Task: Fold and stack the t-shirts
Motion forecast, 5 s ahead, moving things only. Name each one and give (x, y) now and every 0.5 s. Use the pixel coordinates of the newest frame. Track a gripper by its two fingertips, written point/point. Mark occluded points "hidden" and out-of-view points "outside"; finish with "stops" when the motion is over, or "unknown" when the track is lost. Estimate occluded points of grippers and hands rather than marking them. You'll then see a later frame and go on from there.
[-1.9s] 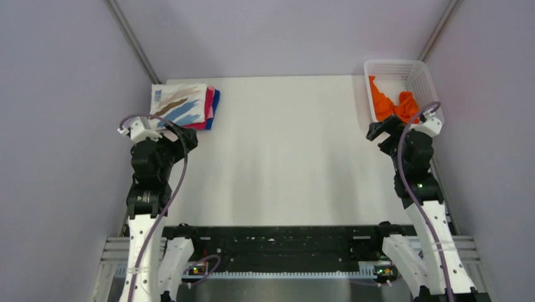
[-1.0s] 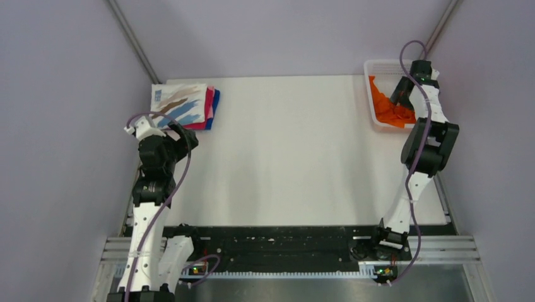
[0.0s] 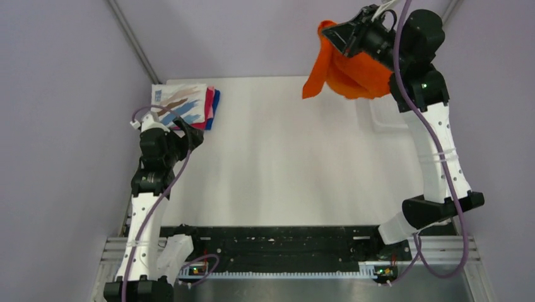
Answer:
orange t-shirt: (351, 67) (278, 156) (286, 160) (290, 162) (291, 162) (278, 143) (272, 148) (274, 158) (284, 162) stops
robot's left gripper: (184, 145)/(201, 130) (189, 154)/(206, 138) (217, 172)/(232, 159) (238, 167)/(246, 161) (243, 167)/(243, 167) (221, 123)/(221, 123) (149, 110)/(149, 110) (191, 71)/(191, 71) (219, 103)/(236, 95) (229, 93)/(248, 86) (239, 118)/(257, 112)
robot's right gripper: (324, 28)/(325, 28) (311, 100)/(312, 100) (344, 139)/(367, 148) (328, 182)/(342, 186) (327, 181)/(328, 181) (343, 131)/(343, 131) (404, 114)/(404, 114) (378, 62)/(378, 62) (344, 93)/(346, 93) (329, 88)/(349, 95) (302, 153)/(324, 158)

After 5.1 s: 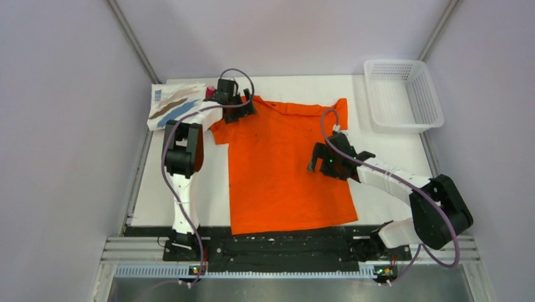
orange t-shirt: (286, 163) (288, 161) (298, 158) (298, 158) (298, 158) (298, 157) (296, 156) (296, 156) (294, 157) (287, 161) (287, 160)
robot's left gripper: (239, 121)/(256, 114) (235, 161)/(252, 150) (272, 188)/(292, 181) (241, 137)/(263, 131) (236, 140)/(258, 141) (218, 141)/(239, 140) (202, 130)/(224, 123) (232, 148)/(252, 141) (224, 144)/(244, 138) (221, 136)/(242, 130) (233, 132)/(252, 125)
robot's right gripper: (308, 168)/(330, 174) (308, 139)/(329, 145) (297, 105)/(317, 107) (321, 139)/(343, 143) (329, 151)/(350, 158) (330, 149)/(351, 156) (329, 149)/(351, 156) (327, 143)/(348, 150) (327, 160)/(348, 168) (321, 157)/(344, 165) (320, 137)/(341, 143)

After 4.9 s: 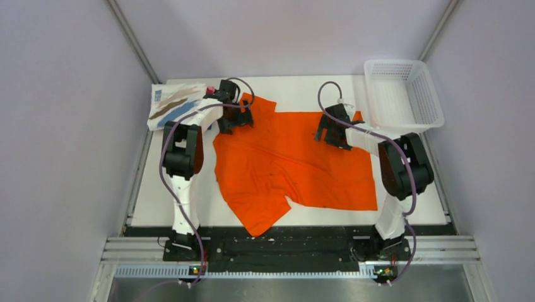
orange t-shirt: (287, 161) (288, 151) (288, 146) (288, 146) (288, 146) (288, 146) (288, 147) (288, 148) (287, 150) (286, 152) (288, 143)
robot's left gripper: (232, 133)/(251, 127) (237, 114)/(255, 107) (237, 108)/(256, 102) (245, 173)/(269, 172) (237, 219)/(252, 219) (246, 216)/(246, 216) (242, 221)/(242, 221) (243, 222)/(243, 222) (241, 227)/(241, 227) (253, 217)/(253, 217) (247, 159)/(247, 159)
robot's right gripper: (321, 139)/(342, 145) (321, 123)/(341, 130) (325, 121)/(345, 128) (346, 150)/(367, 161) (351, 154)/(373, 167) (363, 159)/(382, 176) (367, 182)/(379, 195) (367, 177)/(373, 183) (370, 186)/(370, 186) (365, 188)/(365, 188) (363, 157)/(364, 157)

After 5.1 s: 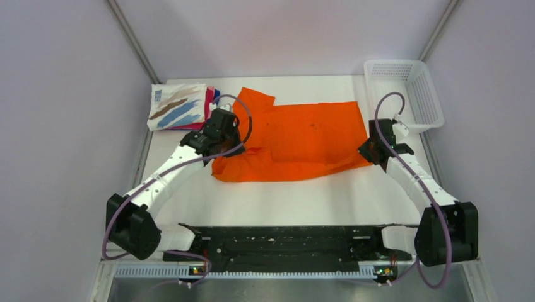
orange t-shirt: (288, 140) (288, 137) (288, 137) (288, 137) (286, 144) (281, 158) (280, 174) stops
robot's left gripper: (243, 149)/(243, 149) (239, 132)/(239, 132) (236, 123)/(244, 123) (233, 127)/(254, 124) (240, 159)/(259, 153) (230, 184)/(248, 176) (222, 202)/(240, 190) (216, 169)/(237, 158) (226, 113)/(244, 107) (229, 122)/(237, 120) (235, 123)/(235, 123)
robot's right gripper: (364, 152)/(364, 152) (364, 144)/(364, 144) (363, 145)/(367, 148) (349, 131)/(369, 144) (319, 154)/(340, 159) (314, 180)/(335, 185) (316, 194)/(337, 203) (322, 172)/(345, 180) (335, 148)/(358, 157) (337, 148)/(360, 157) (337, 142)/(359, 150)

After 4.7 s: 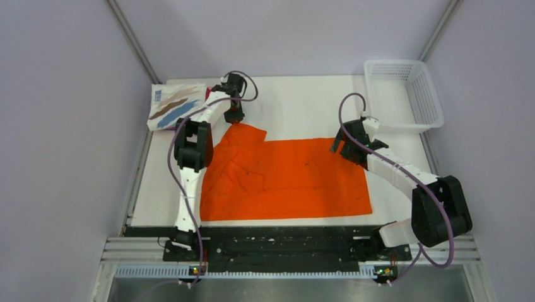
orange t-shirt: (280, 178) (280, 178) (280, 179) (281, 179) (285, 181) (285, 187) (286, 189) (286, 190) (286, 190) (285, 179) (288, 160)
robot's left gripper: (232, 124)/(237, 123) (236, 125)/(236, 125) (238, 126)/(238, 126) (235, 132)/(235, 132) (232, 143)/(232, 143) (225, 160)/(225, 160) (221, 176)/(221, 176) (217, 197)/(223, 194) (221, 188)/(242, 179) (235, 167)/(253, 155) (282, 101)/(292, 88)
robot's right gripper: (338, 148)/(360, 157) (336, 130)/(356, 137) (347, 135)/(359, 140) (355, 139)/(355, 139) (355, 137)/(355, 137) (361, 151)/(361, 151) (361, 152)/(361, 152) (360, 174)/(365, 177) (339, 157)/(360, 167) (316, 171)/(337, 176) (289, 197)/(308, 193)

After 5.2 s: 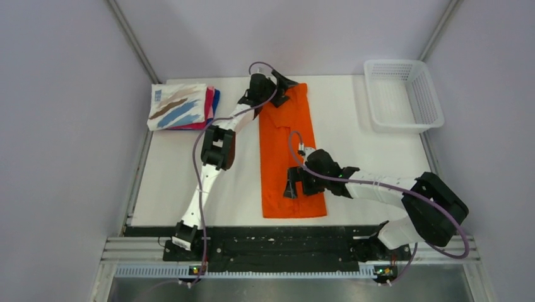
orange t-shirt: (289, 153) (289, 153) (289, 153) (289, 153) (289, 148) (288, 136) (286, 128) stops
robot's left gripper: (288, 97)/(296, 83) (287, 101)/(299, 89) (260, 188)/(278, 186) (260, 217)/(266, 216) (271, 212)/(271, 212) (274, 168)/(274, 168) (263, 144)/(263, 144) (265, 137)/(265, 137) (254, 121)/(270, 112) (249, 156)/(265, 146) (262, 168)/(269, 164)
robot's right gripper: (284, 195)/(303, 190) (290, 176)/(311, 174) (314, 201)/(334, 203) (319, 212)/(329, 214) (318, 206)/(318, 206) (310, 166)/(310, 166) (311, 137)/(311, 137) (311, 132)/(311, 132) (304, 113)/(316, 119) (313, 142)/(330, 150) (315, 153)/(327, 159)

